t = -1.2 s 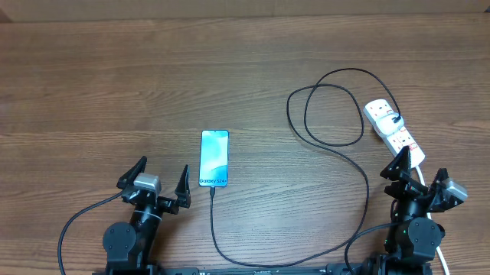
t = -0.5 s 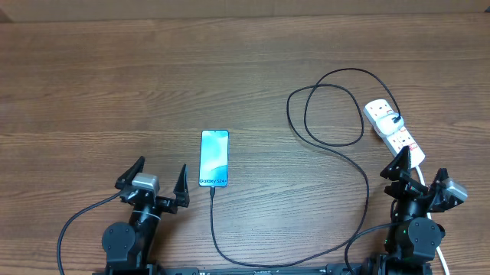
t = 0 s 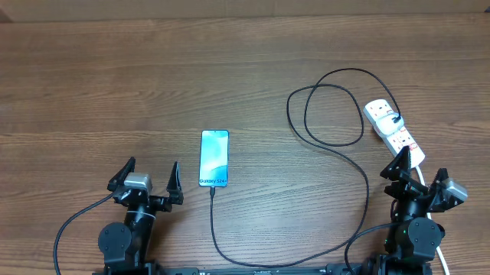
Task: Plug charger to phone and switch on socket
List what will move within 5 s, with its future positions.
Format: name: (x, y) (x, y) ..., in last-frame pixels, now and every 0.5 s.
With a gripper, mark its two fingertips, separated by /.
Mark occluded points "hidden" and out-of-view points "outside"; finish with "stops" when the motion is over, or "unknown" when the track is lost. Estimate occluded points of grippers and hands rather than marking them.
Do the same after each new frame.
robot's left gripper: (135, 159)/(176, 163) (135, 159)/(176, 163) (122, 163)/(162, 160) (119, 165)/(158, 159) (118, 164)/(159, 159) (118, 164)/(159, 160) (121, 166)/(161, 161) (121, 166)/(161, 161) (130, 162)/(171, 161) stops

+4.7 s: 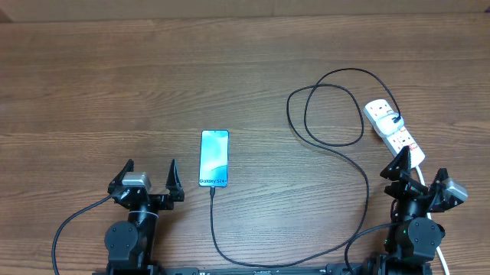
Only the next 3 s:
robot's right gripper: (406, 150)/(442, 170) (392, 148)/(428, 164) (368, 150)/(408, 156) (357, 153)/(401, 152) stops

